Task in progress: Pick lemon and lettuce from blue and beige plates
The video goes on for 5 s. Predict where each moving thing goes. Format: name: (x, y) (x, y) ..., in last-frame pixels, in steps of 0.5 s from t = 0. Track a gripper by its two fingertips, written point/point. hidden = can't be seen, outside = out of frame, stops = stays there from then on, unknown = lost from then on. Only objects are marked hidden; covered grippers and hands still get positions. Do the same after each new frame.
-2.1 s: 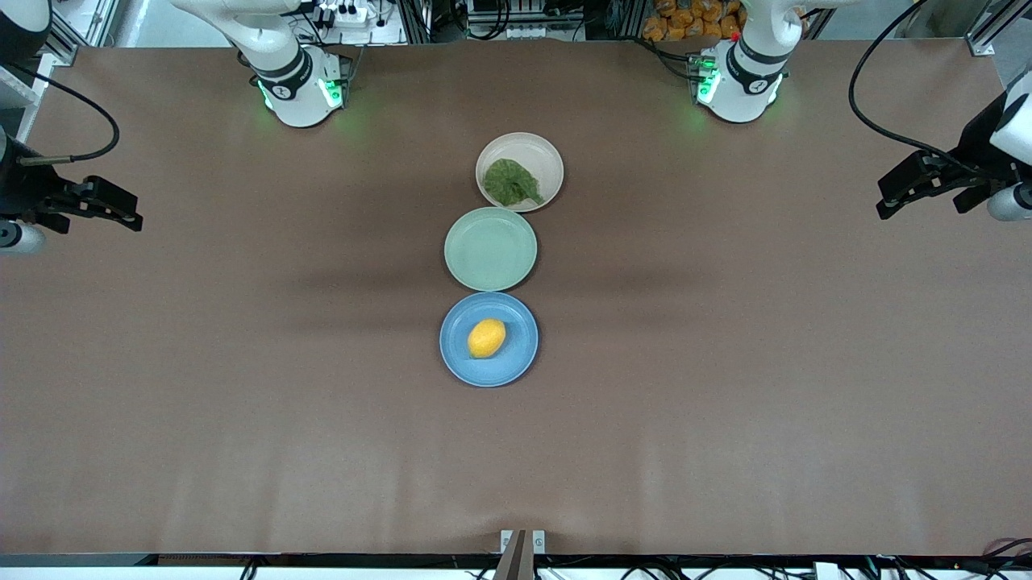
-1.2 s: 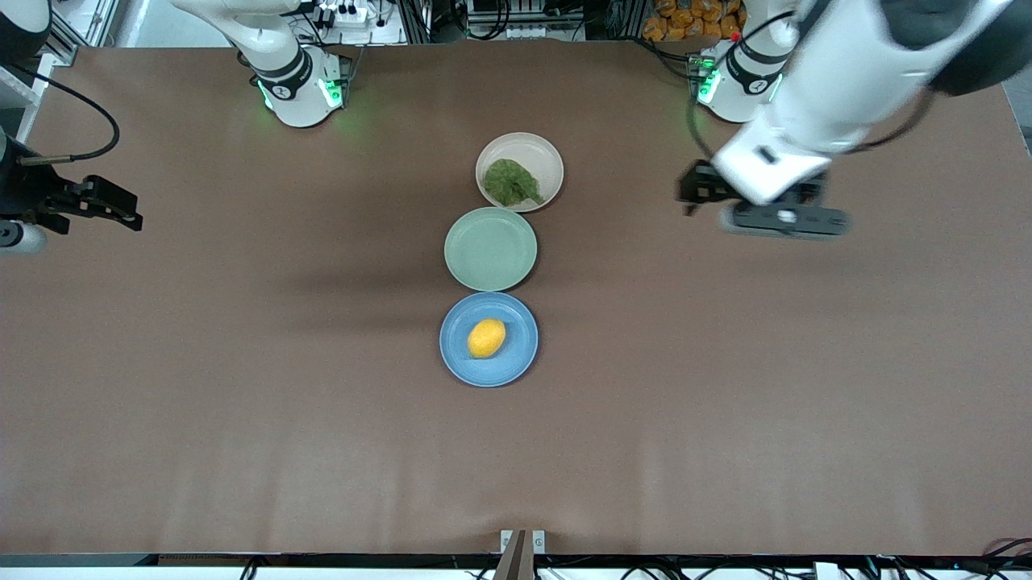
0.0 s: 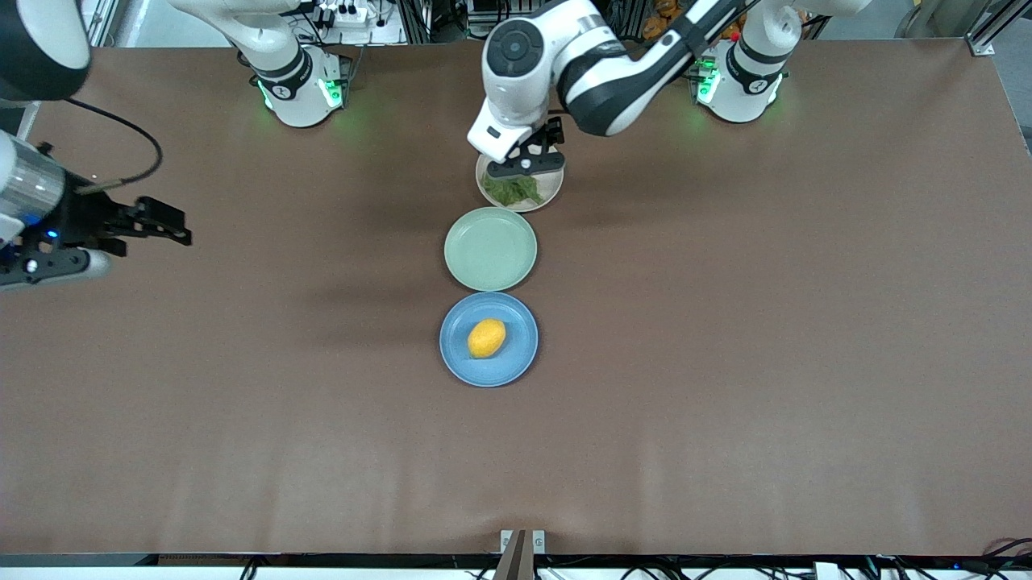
yellow lemon: (487, 338) (487, 338) (487, 338) (487, 338) (487, 338) (487, 338) (469, 342) (444, 347) (411, 348) (346, 333) (315, 312)
green lettuce leaf: (511, 182) (511, 182) (511, 182) (511, 182) (514, 184) (516, 184) (536, 201) (563, 225) (610, 259) (736, 329) (774, 337)
robot's left gripper: (497, 153)/(542, 147) (491, 152)/(533, 152) (497, 155)/(535, 159) (504, 167)/(540, 171) (505, 184)/(539, 187) (511, 186)/(531, 187) (518, 188)/(520, 188) (527, 202)/(530, 202) (615, 261)/(618, 261) (741, 324)/(743, 324) (779, 339)/(781, 340)
robot's right gripper: (128, 249)/(187, 239) (260, 283)/(312, 293) (373, 328)/(416, 349) (437, 337)/(474, 360) (461, 334)/(497, 357) (466, 330)/(501, 351) (476, 333)/(499, 348) (458, 338)/(483, 355) (398, 341)/(425, 356) (330, 329)/(360, 338) (299, 309)/(328, 314)

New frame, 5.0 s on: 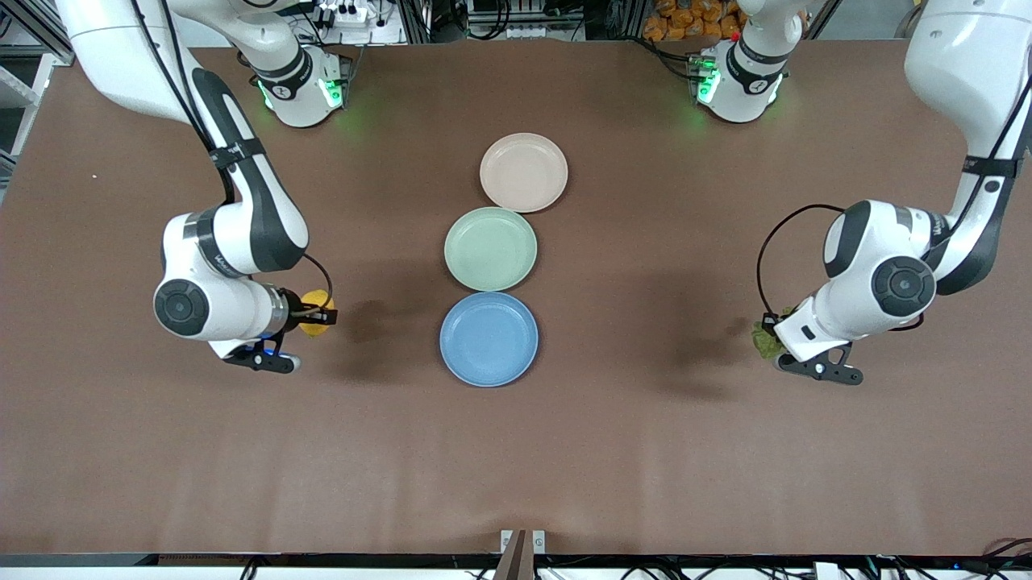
green lettuce leaf: (776, 337) (756, 347) (763, 351) stops
robot's left gripper: (779, 339)/(781, 339) (761, 348)/(784, 352) (769, 344)/(826, 357) (814, 284)/(885, 294) (824, 275)/(895, 283) (832, 274)/(900, 280) (827, 265)/(893, 265) (839, 251)/(909, 249) (870, 236)/(943, 232) stops
robot's right gripper: (300, 310)/(329, 314) (292, 301)/(319, 302) (279, 299)/(321, 300) (213, 293)/(261, 292) (163, 286)/(218, 285) (117, 268)/(178, 263) (84, 235)/(151, 231) (90, 224)/(158, 219) (101, 225)/(170, 219) stops

